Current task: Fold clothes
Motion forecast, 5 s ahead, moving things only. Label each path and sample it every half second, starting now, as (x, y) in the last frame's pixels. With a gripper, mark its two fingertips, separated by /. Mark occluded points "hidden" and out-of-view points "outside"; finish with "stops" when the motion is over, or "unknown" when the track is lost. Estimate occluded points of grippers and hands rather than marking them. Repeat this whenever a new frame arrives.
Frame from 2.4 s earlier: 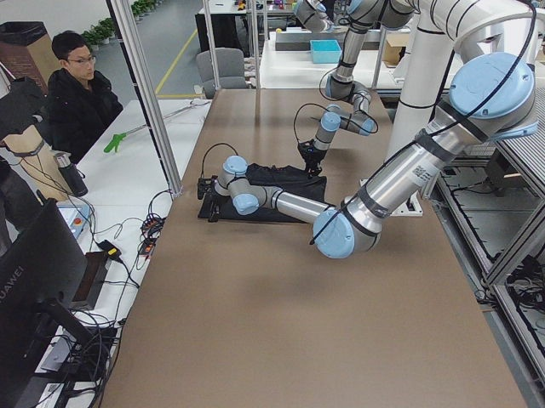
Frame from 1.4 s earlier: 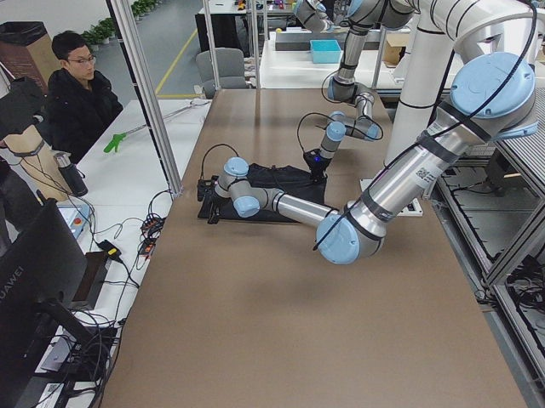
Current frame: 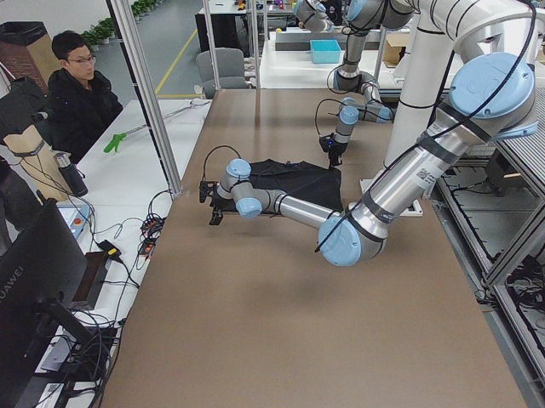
left gripper: (215, 224)/(211, 224) (215, 225)/(211, 224) (216, 225)/(211, 225) (216, 227)/(212, 226) (217, 228)/(212, 227) (217, 226)/(213, 225) (218, 224)/(213, 223) (220, 219)/(215, 218) (221, 214)/(217, 213) (220, 210)/(218, 209) (221, 209)/(219, 207)
right gripper: (330, 169)/(332, 169) (318, 169)/(321, 169) (306, 169)/(309, 169) (294, 171)/(297, 171) (283, 172)/(286, 172) (280, 168)/(283, 168) (283, 166)/(286, 166) (303, 166)/(308, 167) (318, 168)/(323, 170) (324, 171)/(329, 173) (325, 173)/(329, 174)

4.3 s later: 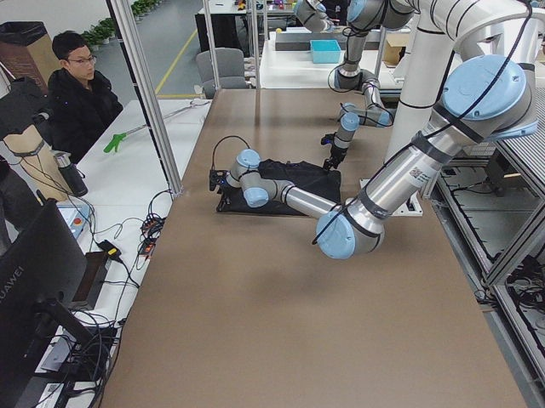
left gripper: (220, 211)/(217, 210) (221, 209)/(218, 208) (222, 208)/(220, 206) (231, 202)/(229, 200) (241, 197)/(238, 194) (262, 196)/(259, 193) (315, 209)/(312, 206) (333, 213)/(329, 209) (349, 216)/(345, 213) stops

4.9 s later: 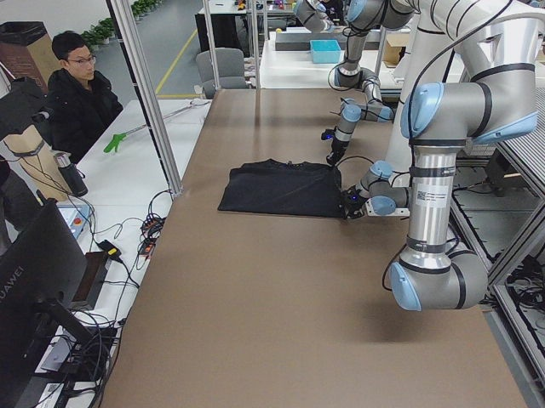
black T-shirt: (284, 190) (284, 188) (285, 187) (286, 185) (274, 185) (265, 186) (260, 184) (255, 183) stops
left gripper: (346, 218)/(344, 216) (345, 209)/(343, 207) (344, 199)/(342, 197) (339, 181)/(337, 179) (298, 181)/(296, 179) (266, 186)/(264, 183) (249, 193)/(248, 190) (233, 199)/(231, 197) (233, 196)/(231, 193) (236, 193)/(233, 191) (233, 201)/(231, 198)
right gripper: (330, 167)/(332, 168) (330, 163)/(333, 164) (330, 159)/(333, 160) (327, 147)/(329, 148) (294, 146)/(297, 147) (267, 148)/(269, 149) (248, 150)/(251, 151) (230, 152)/(232, 153) (234, 157)/(236, 157) (237, 165)/(239, 165) (229, 167)/(232, 168)

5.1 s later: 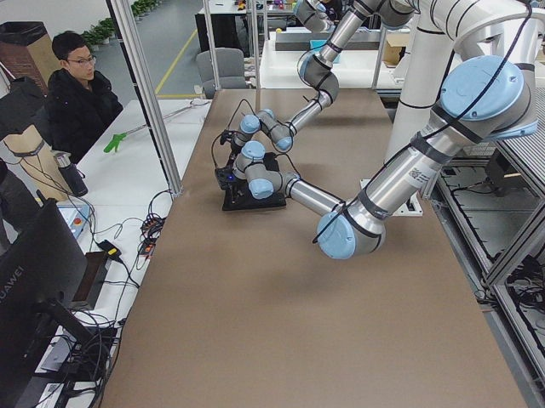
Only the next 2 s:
left gripper: (232, 203)/(231, 201) (227, 222)/(223, 220) (221, 240)/(216, 239) (209, 292)/(203, 291) (193, 367)/(188, 363)
right gripper: (227, 167)/(230, 168) (230, 147)/(233, 147) (232, 126)/(236, 126) (240, 109)/(243, 109) (250, 93)/(254, 93)

